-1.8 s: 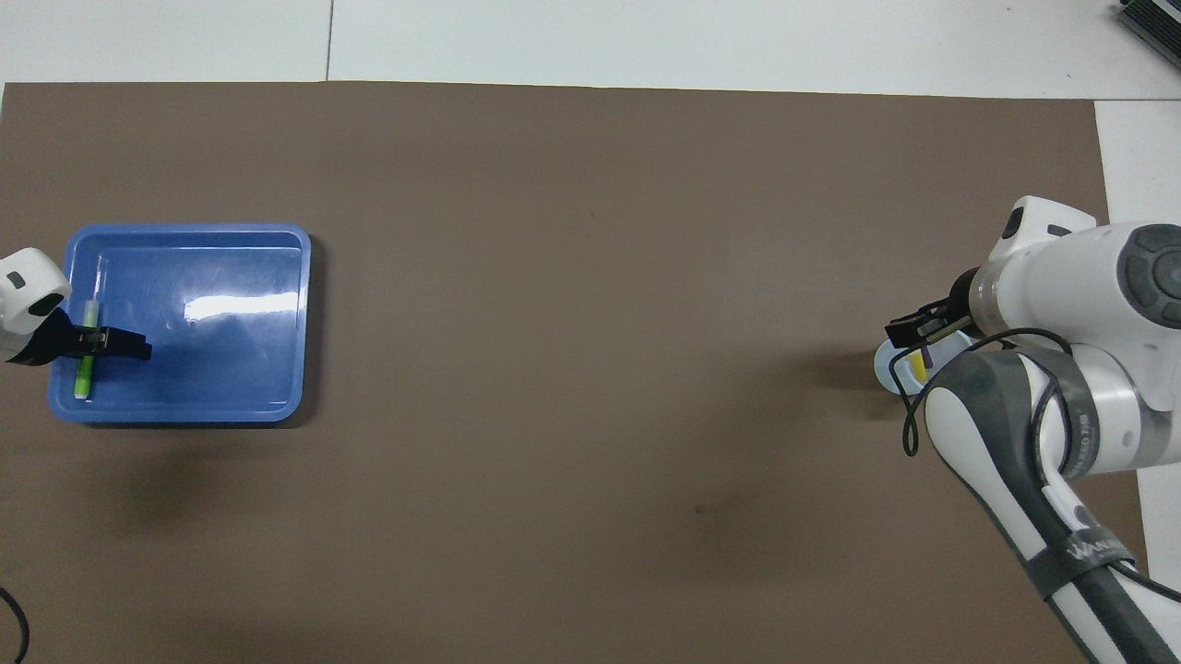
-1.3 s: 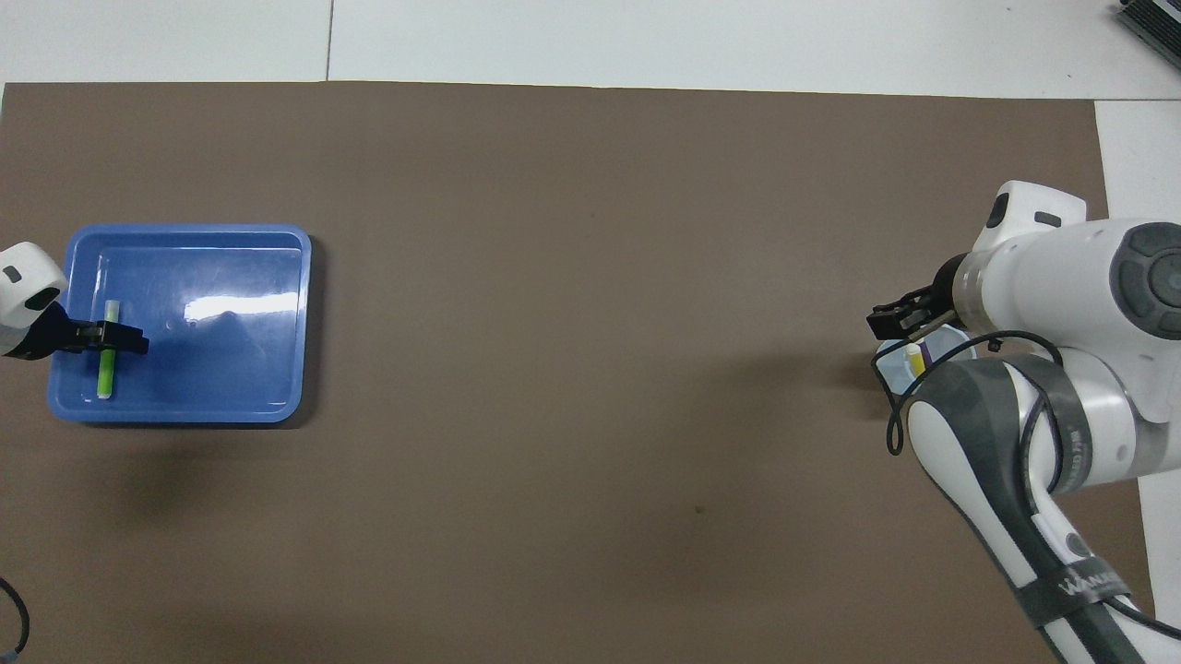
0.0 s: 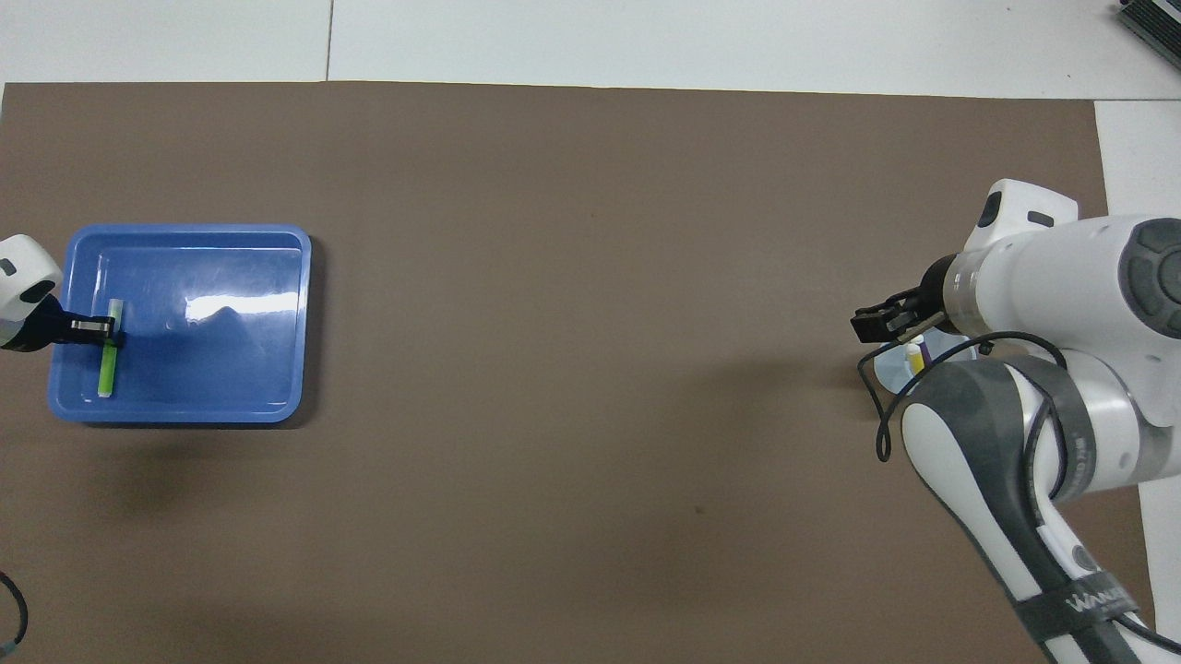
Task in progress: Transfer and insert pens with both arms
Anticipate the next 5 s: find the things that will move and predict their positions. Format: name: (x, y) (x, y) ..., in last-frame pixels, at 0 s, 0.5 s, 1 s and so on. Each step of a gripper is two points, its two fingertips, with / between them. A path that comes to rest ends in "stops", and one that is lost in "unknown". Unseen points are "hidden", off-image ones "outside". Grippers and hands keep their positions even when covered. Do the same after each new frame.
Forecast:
green pen: (111, 349) (129, 331) (174, 299) (238, 271) (335, 274) (406, 290) (453, 302) (461, 304) stops
robot's left gripper: (114, 337)/(103, 337) (133, 319)/(122, 320) (160, 282)/(149, 288) (226, 255)/(220, 268) (332, 258)/(330, 274) (405, 277)/(405, 293) (446, 295)/(449, 311) stops
robot's right gripper: (938, 279)/(867, 315) (939, 277)/(868, 314) (942, 275)/(870, 312) (945, 271)/(872, 309) (883, 274)/(814, 291) (683, 277)/(612, 249) (540, 287)/(467, 246) (505, 309)/(440, 279) (521, 309)/(470, 284) (511, 304)/(478, 290) (503, 298)/(484, 290)

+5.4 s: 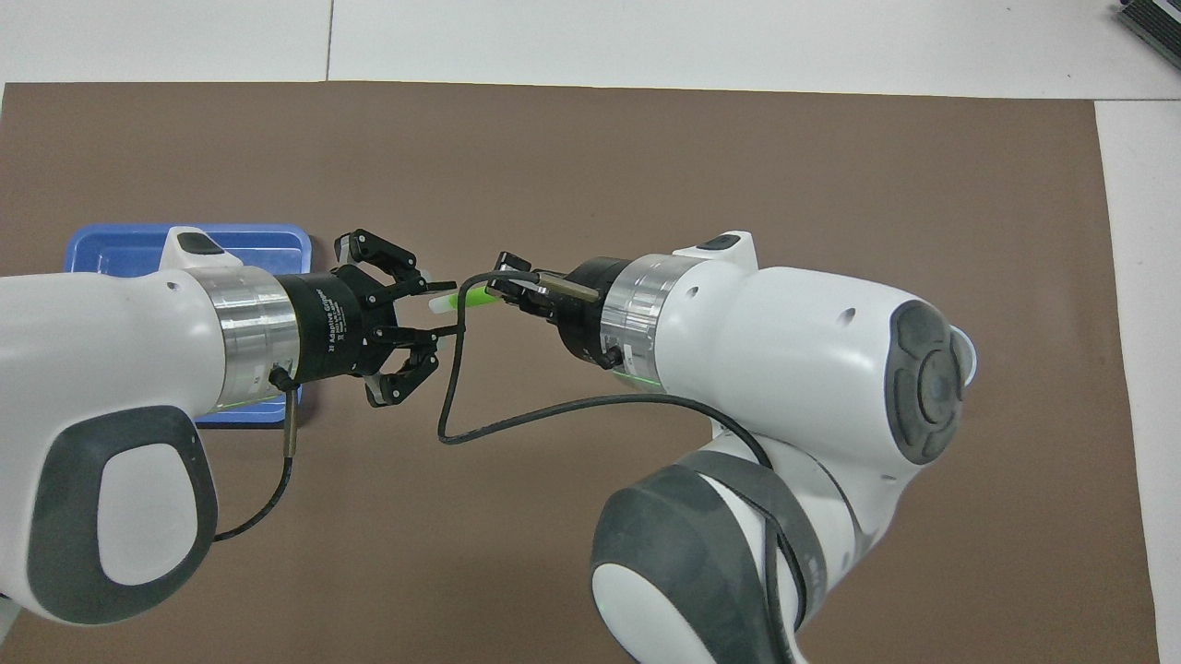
green pen: (491, 295) (521, 286) (733, 300) (939, 325) (948, 347) (943, 359) (936, 347) stops
robot's left gripper: (447, 287)/(455, 322) (421, 253)/(440, 351) (327, 302)/(309, 388) (229, 368)/(176, 426) (178, 411)/(95, 425) (154, 404)/(66, 407) (140, 367)/(50, 369) (147, 337)/(50, 330) (149, 323)/(49, 312) (153, 316)/(54, 313) (152, 327)/(52, 325)
robot's right gripper: (510, 292)/(494, 284) (541, 281)/(525, 275) (741, 288)/(725, 292) (988, 276)/(973, 287) (976, 311)/(963, 320) (971, 341)/(958, 348) (994, 320)/(944, 348) (1064, 329)/(986, 370) (1099, 363)/(1009, 411) (1073, 350)/(978, 387) (1042, 321)/(952, 352)

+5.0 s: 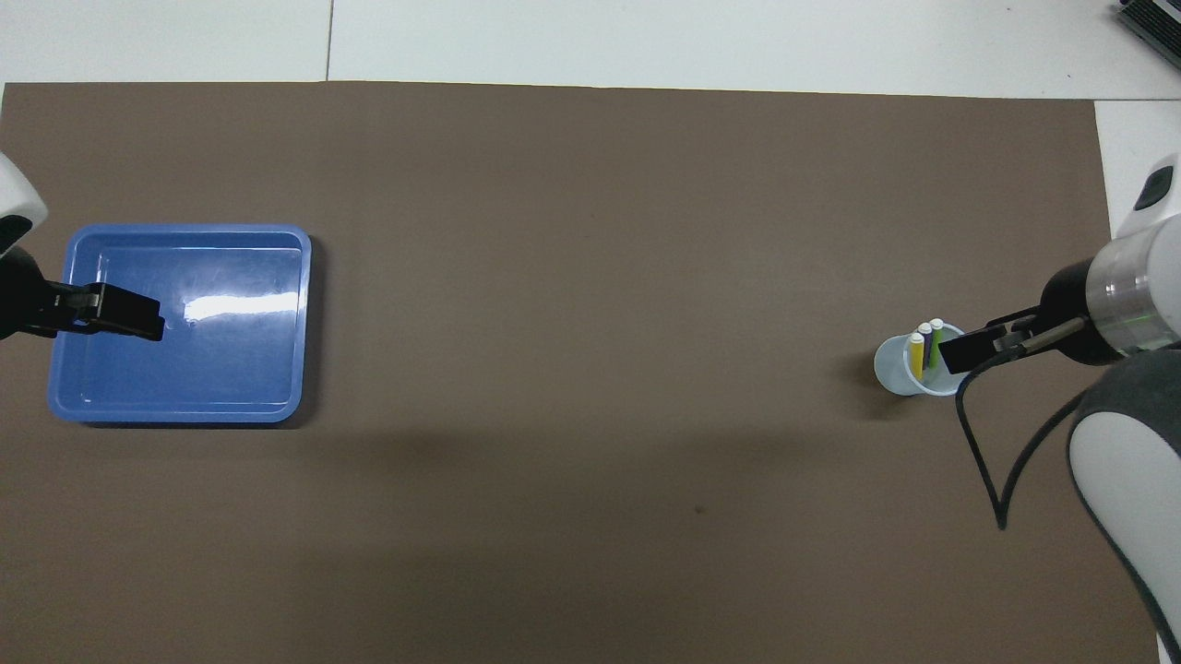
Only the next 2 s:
robot's right gripper: (1043, 322)/(952, 353) (1034, 309)/(944, 338) (1025, 294)/(938, 320) (1035, 286)/(947, 312) (1041, 289)/(953, 314)

